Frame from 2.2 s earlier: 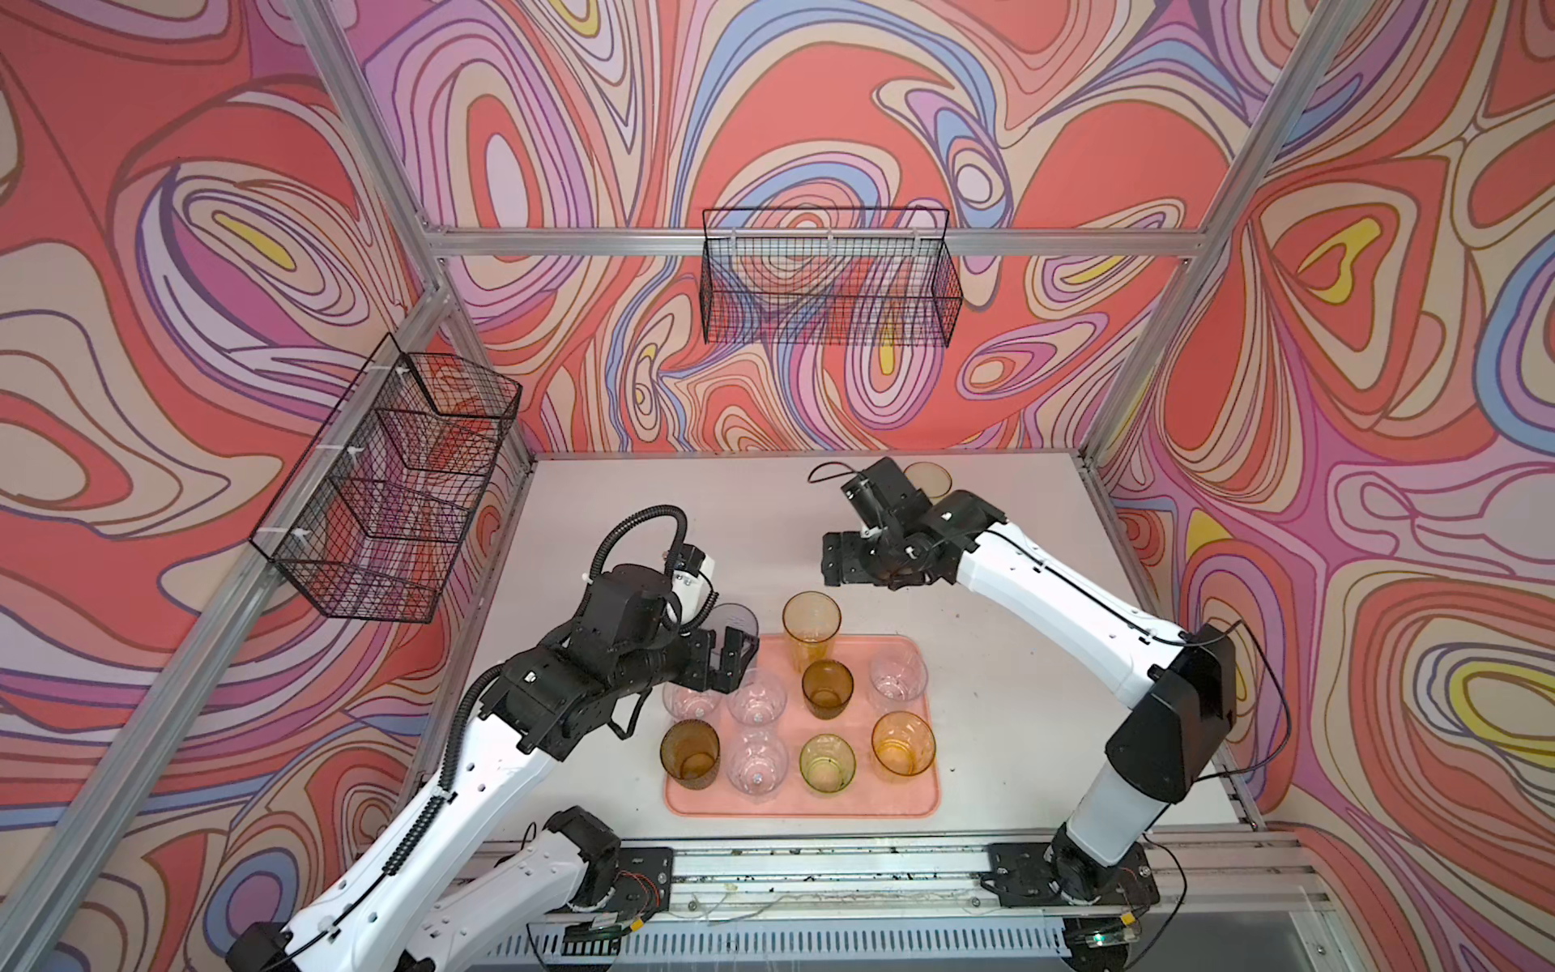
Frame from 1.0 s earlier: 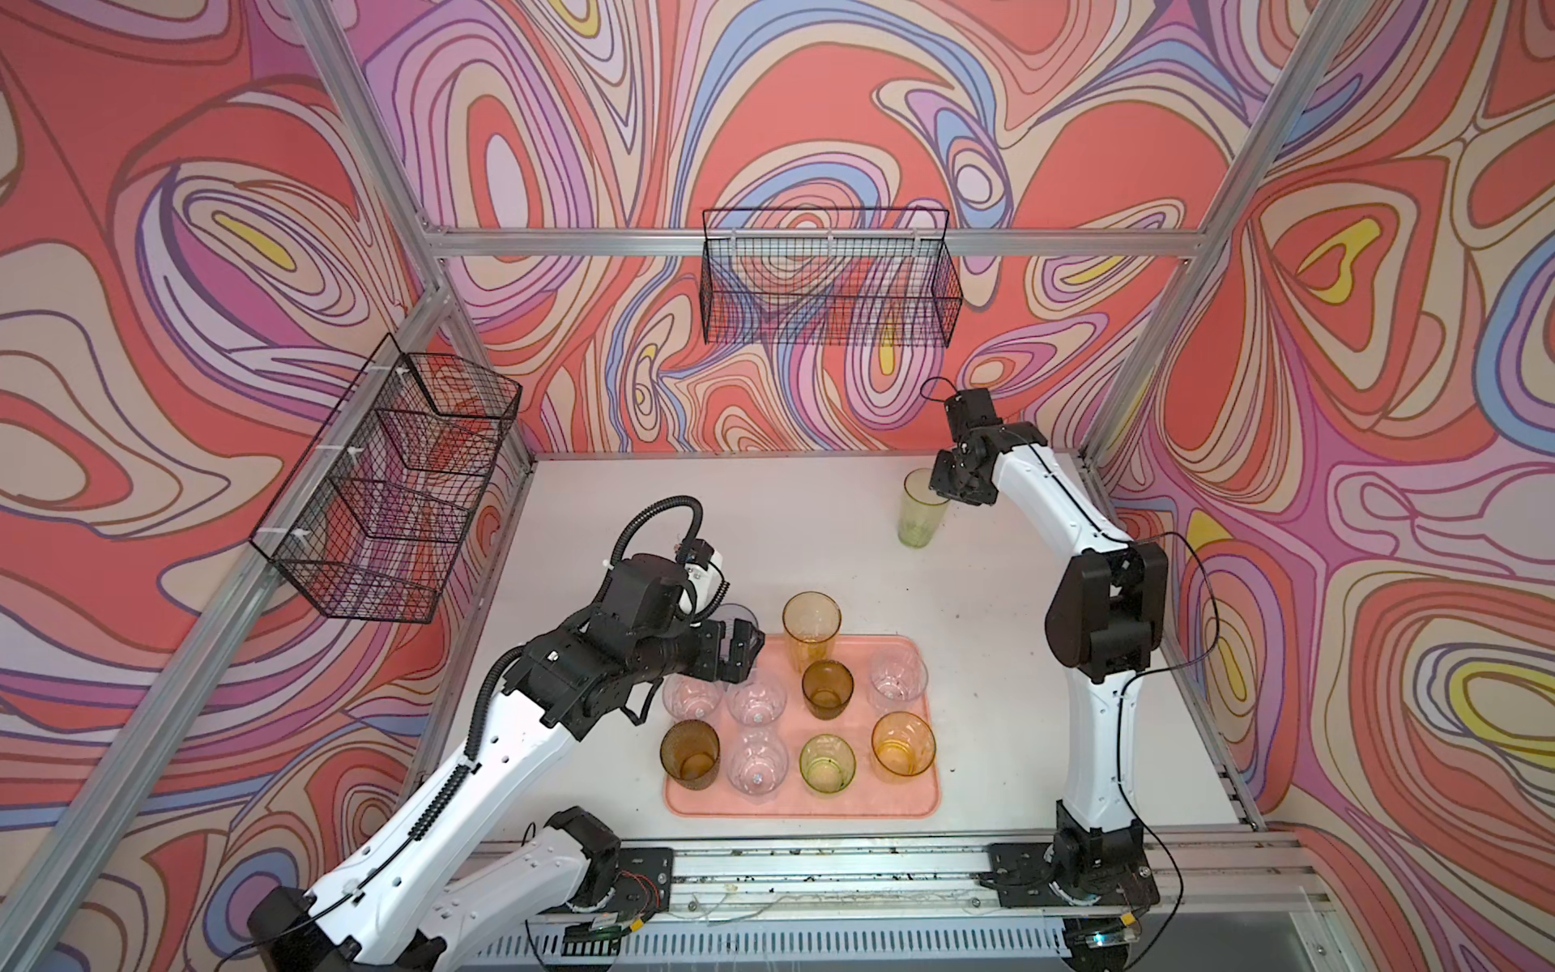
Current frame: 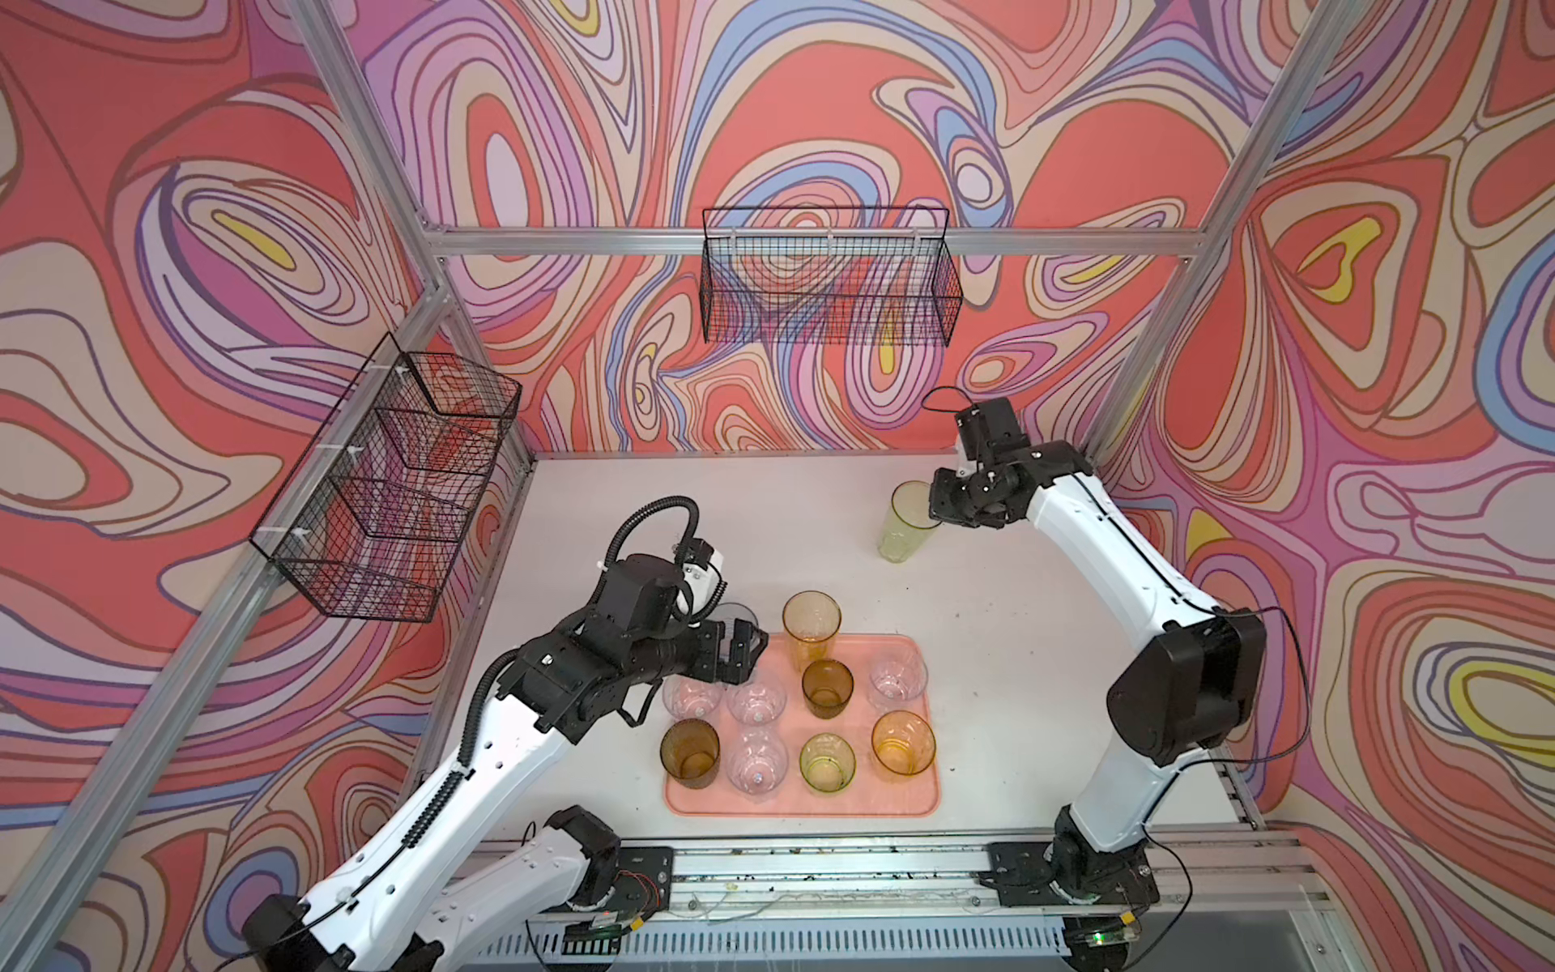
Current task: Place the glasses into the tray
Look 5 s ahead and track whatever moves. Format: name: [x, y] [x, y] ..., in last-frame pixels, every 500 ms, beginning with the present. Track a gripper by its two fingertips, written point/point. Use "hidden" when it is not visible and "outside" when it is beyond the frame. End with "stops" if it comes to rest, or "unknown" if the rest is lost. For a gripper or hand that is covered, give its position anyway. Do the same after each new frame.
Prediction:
tall green glass: [909, 520] [874, 581] [866, 604] [865, 615] [863, 618] [863, 621] [865, 625] stops
robot's left gripper: [706, 627]/[766, 640] [706, 632]/[765, 645] [704, 634]/[764, 646] [703, 637]/[763, 649] [703, 638]/[763, 650] [703, 639]/[763, 650] [703, 639]/[763, 650] [704, 639]/[764, 651] [703, 640]/[764, 651] [702, 640]/[762, 650] [654, 596]/[723, 596]
robot's right gripper: [941, 511]/[941, 511] [899, 568]/[899, 568] [895, 591]/[895, 591] [894, 596]/[894, 596] [892, 600]/[892, 600] [894, 606]/[894, 606] [896, 610]/[896, 610] [897, 612]/[897, 612] [896, 611]/[902, 611] [874, 609]/[930, 607] [919, 544]/[984, 553]

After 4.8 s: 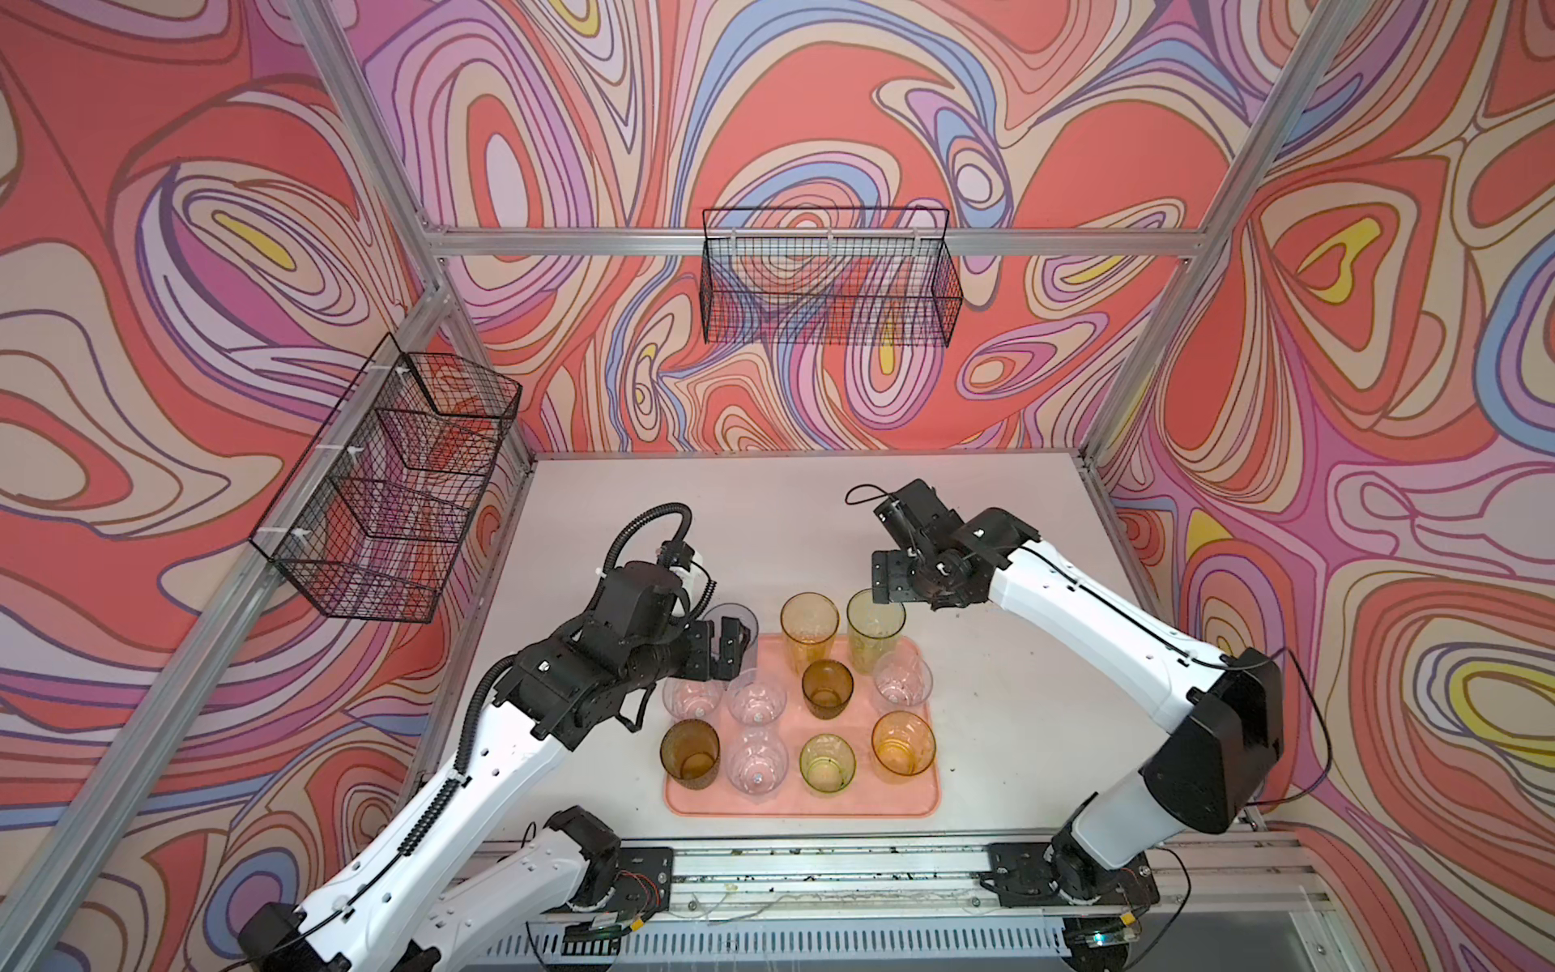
robot's left gripper: [683, 627]/[748, 634] [622, 593]/[690, 594] [586, 594]/[652, 589] [596, 590]/[663, 584] [615, 632]/[669, 618] [670, 664]/[699, 659] [678, 654]/[701, 649] [683, 649]/[702, 644] [688, 653]/[704, 648] [698, 646]/[707, 643] [700, 642]/[705, 640]
robot's right gripper: [883, 582]/[946, 582] [981, 542]/[1047, 555] [1038, 578]/[1098, 604] [1020, 536]/[1076, 557] [956, 549]/[1003, 562] [956, 581]/[1001, 593] [956, 585]/[1001, 598] [957, 586]/[1004, 599] stops

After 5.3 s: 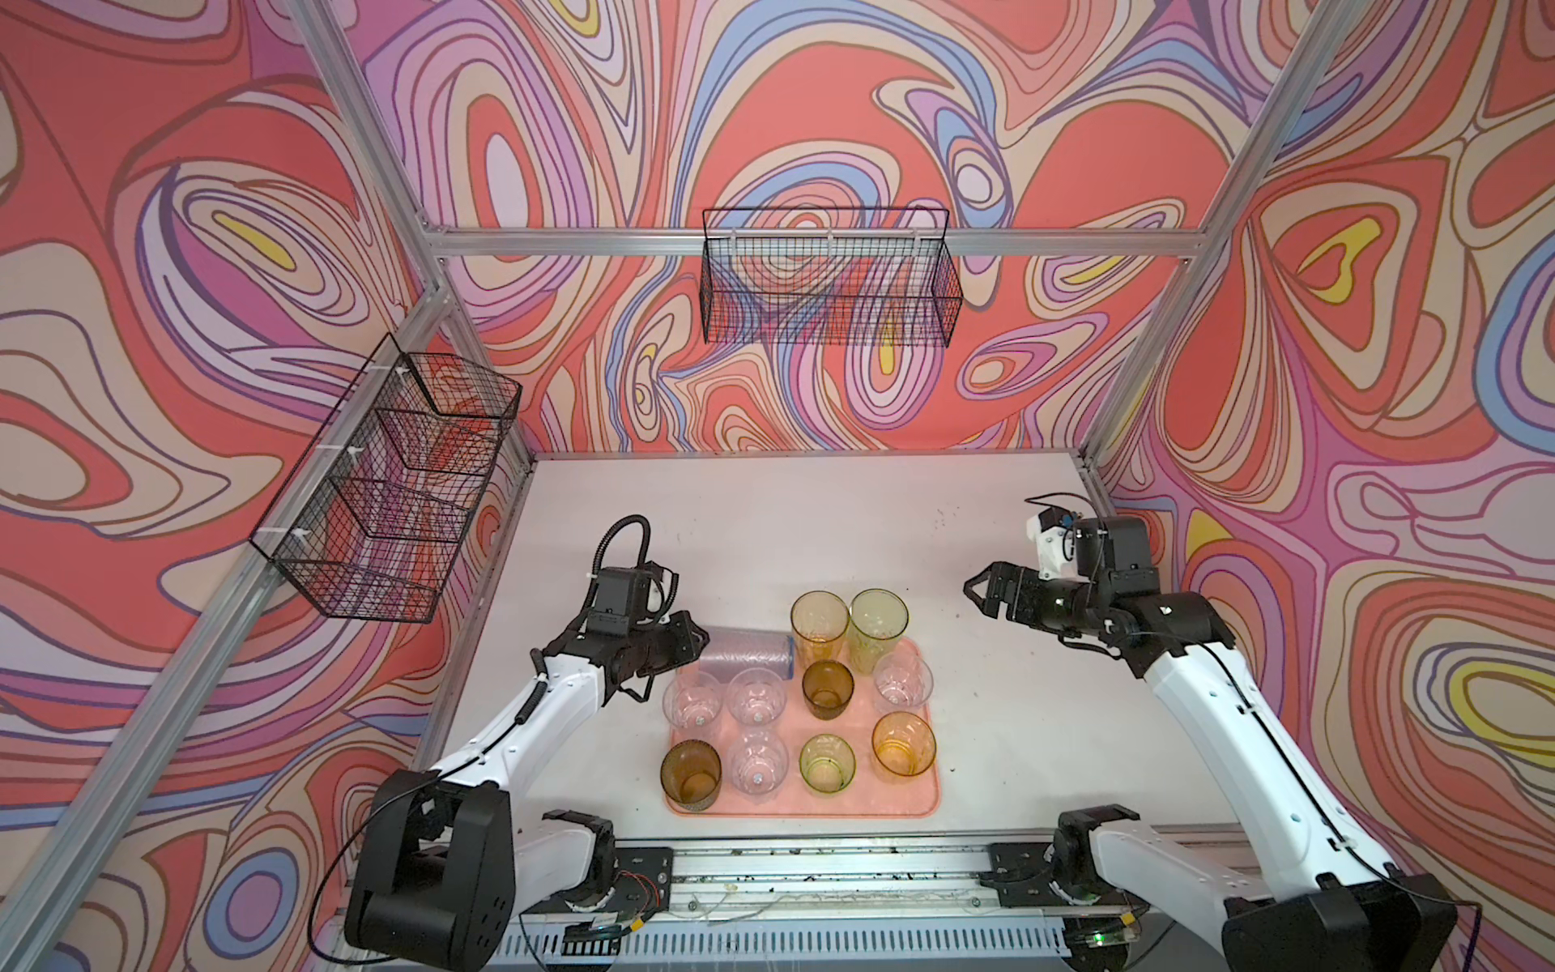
robot's left gripper: [700, 643]/[709, 640] [706, 641]/[717, 637] [703, 663]/[715, 657] [699, 662]/[711, 657] [653, 653]/[699, 637] [658, 682]/[697, 671] [661, 692]/[695, 684] [664, 694]/[698, 689] [653, 677]/[702, 671] [678, 641]/[739, 646] [697, 652]/[758, 666]

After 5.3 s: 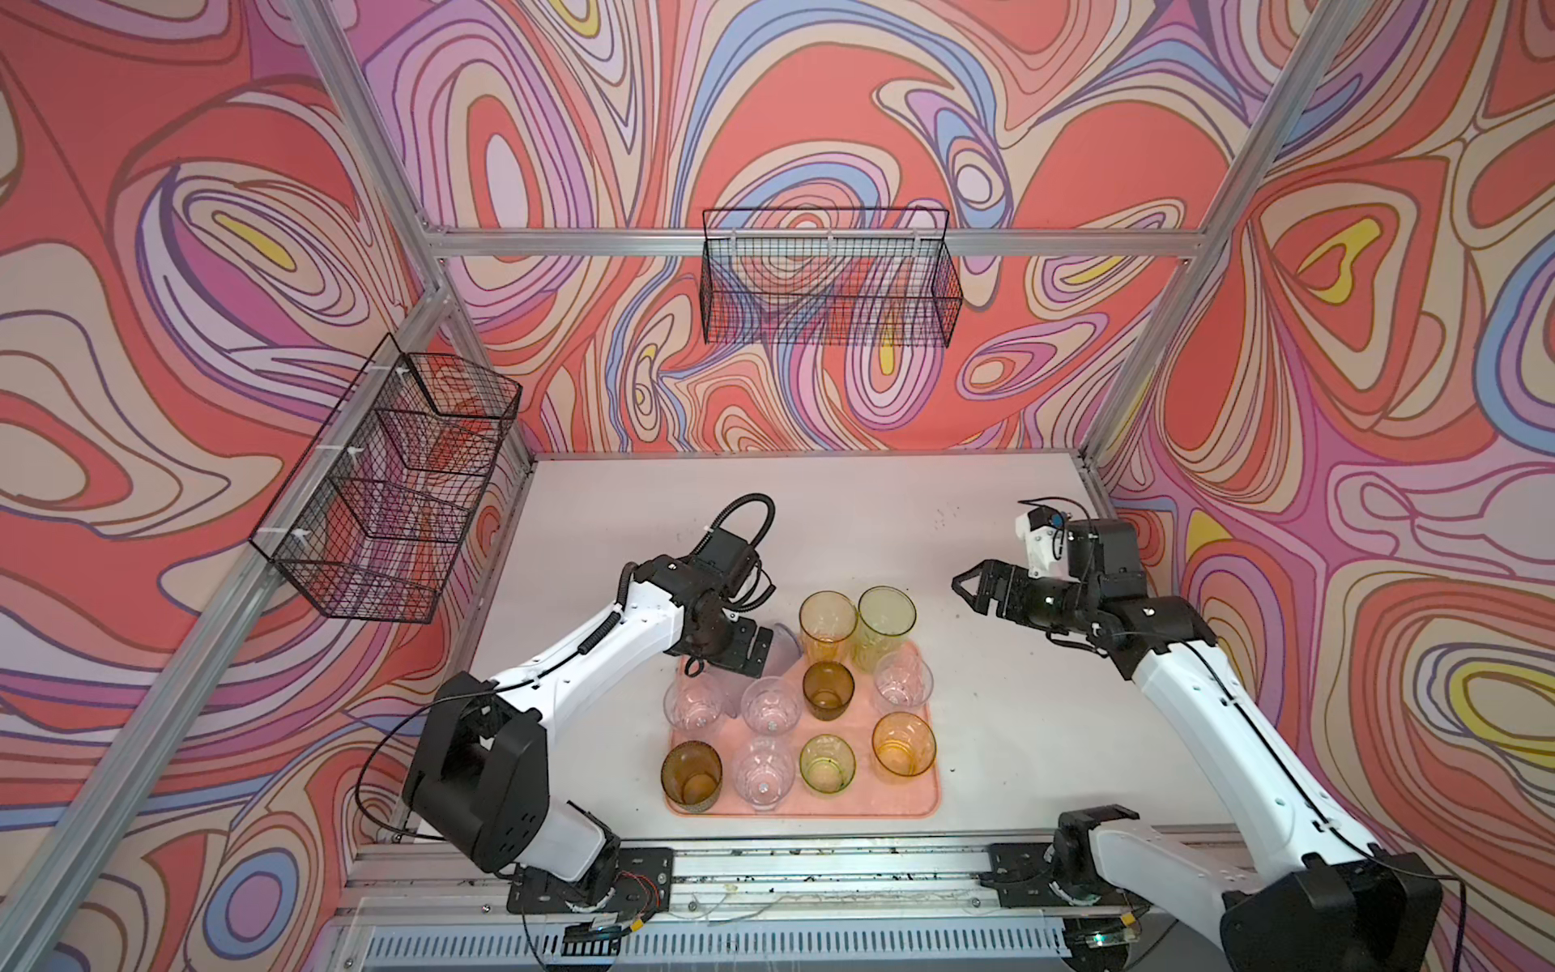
tall blue-grey glass: [751, 668] [751, 668] [751, 668] [748, 668] [741, 676] [734, 683] [722, 676] [711, 662] [705, 595] [715, 530] [733, 522]
robot's left gripper: [701, 648]/[760, 664] [705, 648]/[761, 665] [713, 653]/[765, 670] [716, 652]/[768, 671] [714, 659]/[764, 680] [715, 662]/[757, 681] [712, 661]/[753, 681] [701, 633]/[743, 653] [685, 577]/[731, 588] [700, 523]/[746, 513] [723, 516]/[761, 491]
robot's right gripper: [954, 582]/[999, 596] [954, 585]/[999, 598] [955, 586]/[1001, 599] [955, 587]/[1001, 600] [954, 589]/[1000, 601] [952, 592]/[999, 603] [953, 592]/[1000, 603] [953, 592]/[1000, 603] [953, 569]/[998, 579] [833, 561]/[879, 545] [763, 569]/[805, 547]

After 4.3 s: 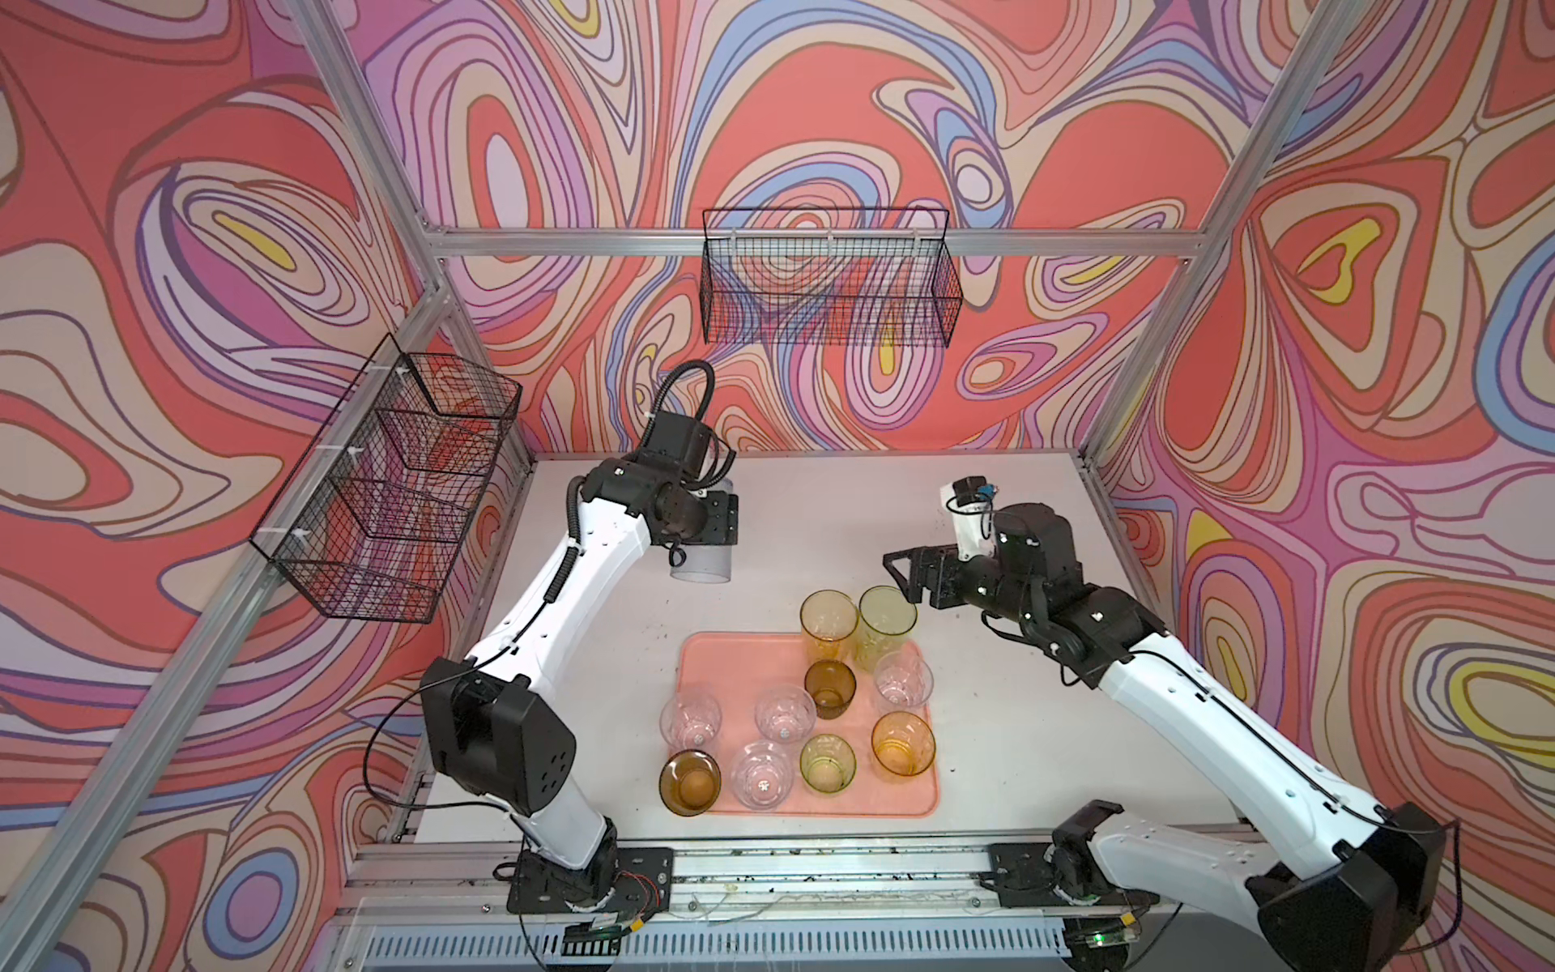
tall blue-grey glass: [702, 537] [734, 520] [732, 525] [730, 530] [730, 534] [733, 536] [734, 536] [726, 535] [726, 576] [734, 605] [740, 630]
robot's left gripper: [686, 528]/[735, 527] [720, 513]/[760, 492] [726, 525]/[762, 497] [719, 525]/[749, 493] [712, 529]/[741, 495] [721, 540]/[746, 503] [722, 540]/[743, 500] [682, 544]/[714, 497] [605, 549]/[660, 515] [550, 586]/[614, 551] [551, 584]/[613, 550]
robot's right gripper: [886, 558]/[933, 553] [786, 566]/[829, 544] [762, 556]/[791, 542] [770, 543]/[770, 543] [762, 545]/[763, 545] [748, 542]/[757, 539] [755, 535]/[757, 535] [760, 530]/[760, 530] [758, 570]/[759, 570] [768, 605]/[768, 605] [769, 621]/[769, 621]

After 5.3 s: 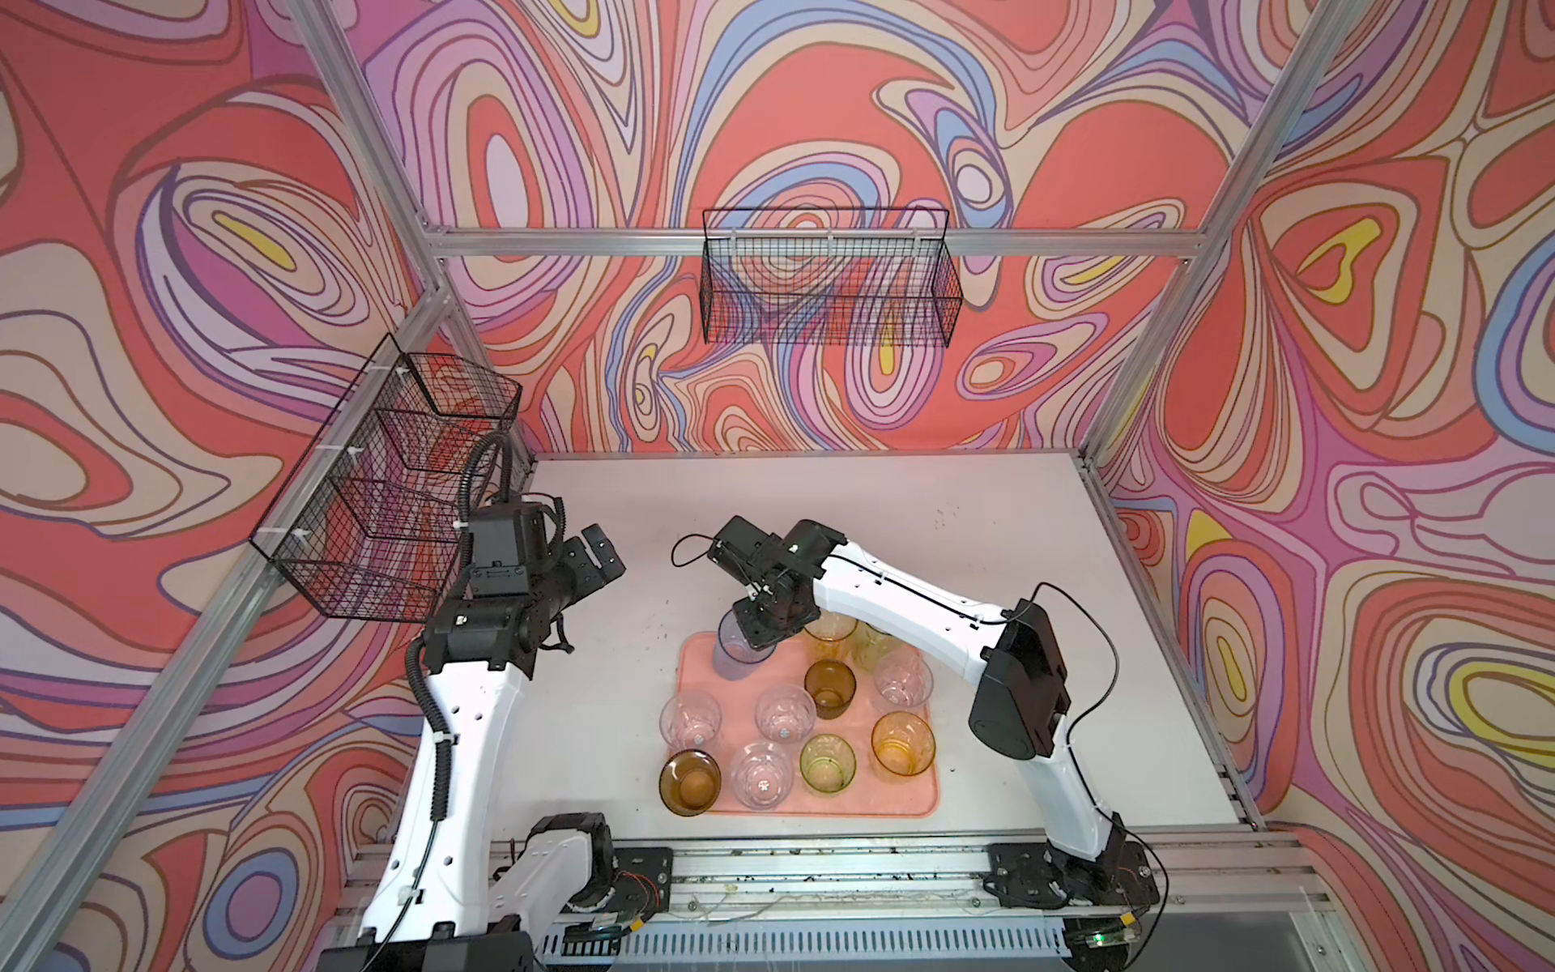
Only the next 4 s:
robot's left gripper: [548, 580]/[610, 545] [546, 578]/[608, 543] [545, 579]/[606, 544] [541, 580]/[603, 545] [537, 579]/[600, 551] [547, 585]/[607, 564] [597, 588]/[658, 588] [603, 606]/[663, 607] [597, 597]/[658, 596]
robot's right gripper: [768, 631]/[768, 631] [765, 635]/[765, 635] [743, 627]/[762, 620] [724, 617]/[780, 595] [821, 517]/[888, 504] [983, 531]/[1052, 539] [1004, 570]/[1069, 582] [1003, 570]/[1062, 583] [990, 559]/[1046, 569]

